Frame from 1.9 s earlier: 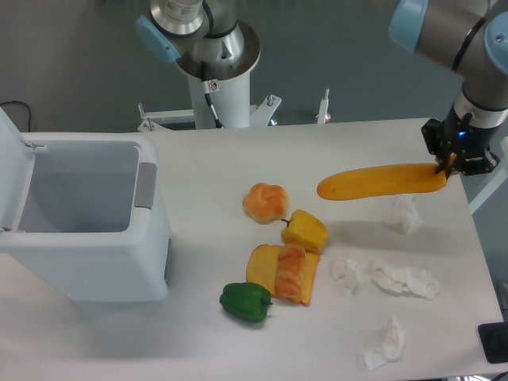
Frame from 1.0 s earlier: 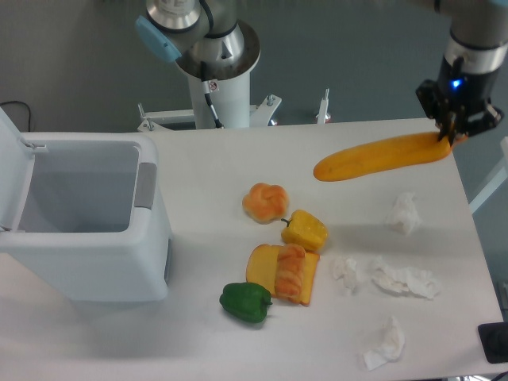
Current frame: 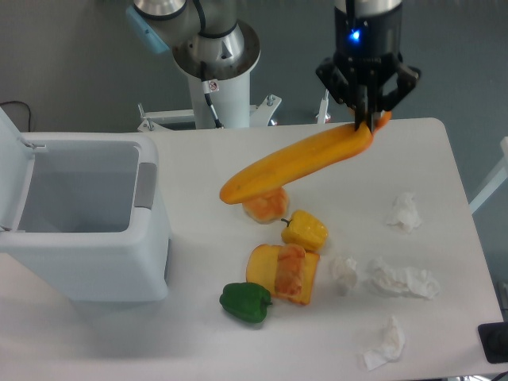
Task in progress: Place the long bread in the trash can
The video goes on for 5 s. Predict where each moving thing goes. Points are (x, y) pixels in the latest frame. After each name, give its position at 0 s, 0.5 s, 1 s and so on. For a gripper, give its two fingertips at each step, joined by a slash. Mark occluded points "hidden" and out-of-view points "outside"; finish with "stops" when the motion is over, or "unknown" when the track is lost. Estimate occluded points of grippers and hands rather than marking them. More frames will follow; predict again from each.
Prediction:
long bread: (302, 160) (237, 139) (185, 132) (141, 137) (152, 156) (164, 180) (234, 226) (273, 252) stops
yellow bell pepper: (305, 230) (305, 230) (305, 230) (305, 230) (305, 230) (305, 230) (361, 189) (392, 167) stops
toast slice: (282, 274) (282, 274) (282, 274) (282, 274) (282, 274) (282, 274) (290, 273) (294, 273) stops
gripper: (360, 131)/(360, 131) (314, 109)/(314, 109) (218, 101)/(218, 101) (196, 116)/(196, 116) (208, 135)/(201, 133) (226, 138)/(180, 125) (240, 156)/(193, 142) (295, 187)/(253, 170) (329, 209)/(292, 189) (335, 232)/(301, 211) (318, 237)/(295, 221)

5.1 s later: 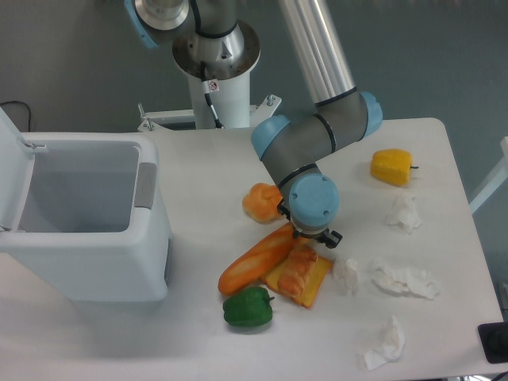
long bread: (268, 252) (277, 251) (284, 222) (237, 167) (174, 139) (137, 143) (100, 147) (93, 153) (95, 165) (100, 179) (106, 191)
green bell pepper: (248, 307) (252, 310) (260, 319) stops
gripper: (312, 236)/(294, 223) (313, 211)/(313, 211) (325, 169)/(325, 169) (282, 117)/(282, 117) (214, 93)/(214, 93) (161, 98)/(161, 98) (152, 103)/(152, 103) (156, 115)/(156, 115) (162, 124)/(146, 111) (166, 134)/(144, 118) (156, 127)/(128, 105)

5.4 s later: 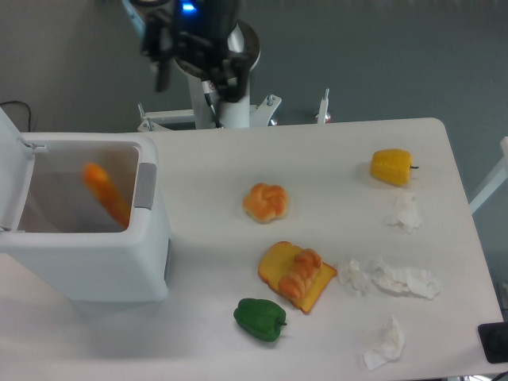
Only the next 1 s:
gripper: (214, 117)/(162, 89) (347, 154)/(292, 139) (425, 194)/(374, 182)

